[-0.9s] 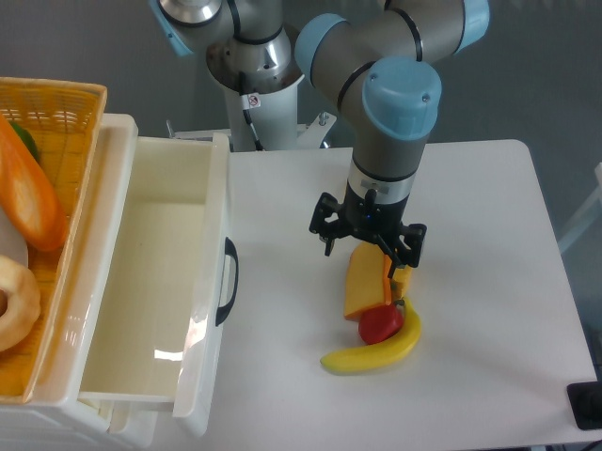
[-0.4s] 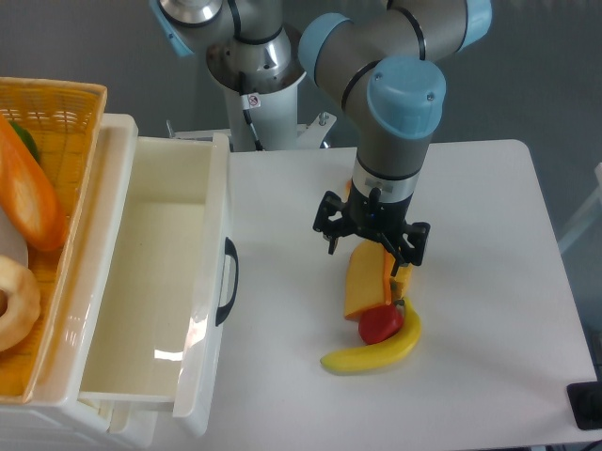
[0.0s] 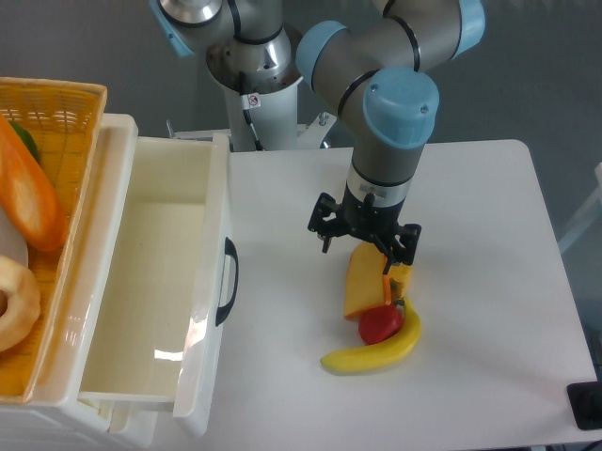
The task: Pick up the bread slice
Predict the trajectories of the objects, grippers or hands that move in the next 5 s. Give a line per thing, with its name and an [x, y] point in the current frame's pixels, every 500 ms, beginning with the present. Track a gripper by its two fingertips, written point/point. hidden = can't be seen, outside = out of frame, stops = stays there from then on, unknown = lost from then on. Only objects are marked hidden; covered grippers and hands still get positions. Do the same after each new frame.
bread slice: [368, 278] [368, 278] [368, 278] [368, 278] [368, 278] [368, 278] [371, 279] [371, 280] [359, 270] [348, 261] [341, 256]
gripper: [383, 267]/[328, 248] [379, 273]/[326, 254] [400, 274]/[346, 257] [416, 280]/[364, 265] [412, 291]/[363, 276] [399, 292]/[364, 281] [383, 290]/[383, 290] [377, 286]/[377, 286] [338, 267]/[338, 267] [338, 255]/[338, 255] [353, 247]/[353, 247]

